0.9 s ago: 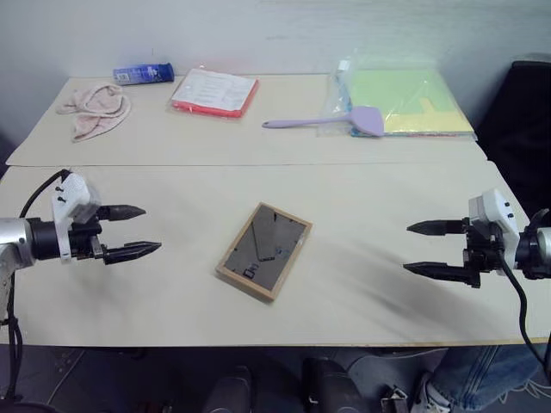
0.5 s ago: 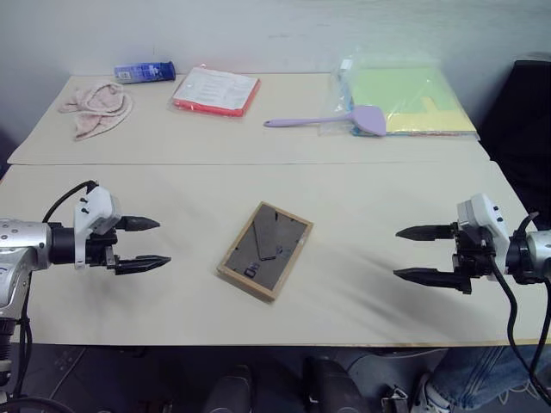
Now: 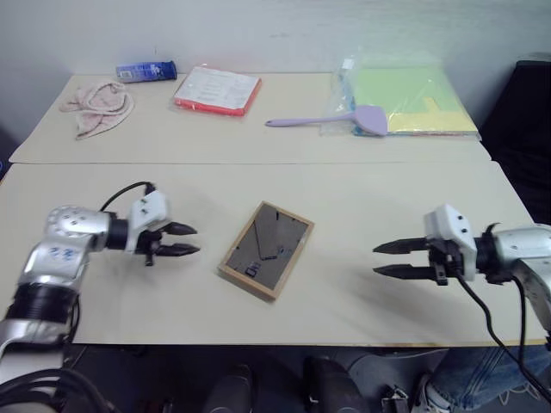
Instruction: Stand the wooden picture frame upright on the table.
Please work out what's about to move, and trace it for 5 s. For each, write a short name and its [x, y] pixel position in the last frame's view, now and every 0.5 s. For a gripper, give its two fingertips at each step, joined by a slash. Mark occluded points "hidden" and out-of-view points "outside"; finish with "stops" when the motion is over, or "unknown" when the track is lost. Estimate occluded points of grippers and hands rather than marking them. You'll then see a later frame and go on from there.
wooden picture frame: [265, 251] [283, 260] [287, 262] [303, 257] [307, 265] [310, 267] [313, 266] [309, 258] [292, 236] [291, 226] [287, 224]
left gripper: [197, 231]/[201, 250] [242, 260]/[245, 262] [239, 273]/[244, 271] [274, 274]/[281, 271] [271, 273]/[277, 271] [276, 276]/[281, 275] [290, 281]/[298, 279] [296, 279]/[303, 277] [283, 267]/[290, 264] [280, 261]/[286, 258] [275, 259]/[282, 256]
right gripper: [373, 250]/[373, 269] [333, 256]/[333, 261] [331, 270]/[331, 272] [332, 276]/[332, 279] [337, 285]/[338, 287] [344, 291]/[345, 293] [342, 290]/[343, 292] [344, 283]/[345, 288] [350, 251]/[350, 269] [306, 217]/[305, 250] [302, 213]/[304, 255]

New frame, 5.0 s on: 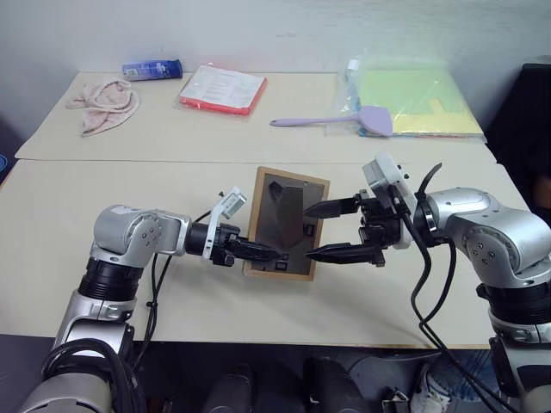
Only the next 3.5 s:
wooden picture frame: [287, 224] [289, 225] [286, 224] [287, 221] [284, 222] [288, 194] [275, 200] [287, 212]
left gripper: [275, 259]/[282, 256] [278, 261]/[284, 257] [275, 258]/[281, 256] [274, 258]/[279, 254] [260, 250]/[266, 246] [179, 208]/[189, 231] [197, 200]/[219, 237] [199, 202]/[217, 239]
right gripper: [302, 213]/[304, 255] [306, 209]/[307, 247] [323, 212]/[321, 254] [310, 198]/[311, 226] [302, 195]/[305, 209] [313, 169]/[315, 187] [290, 225]/[287, 234] [319, 230]/[314, 260]

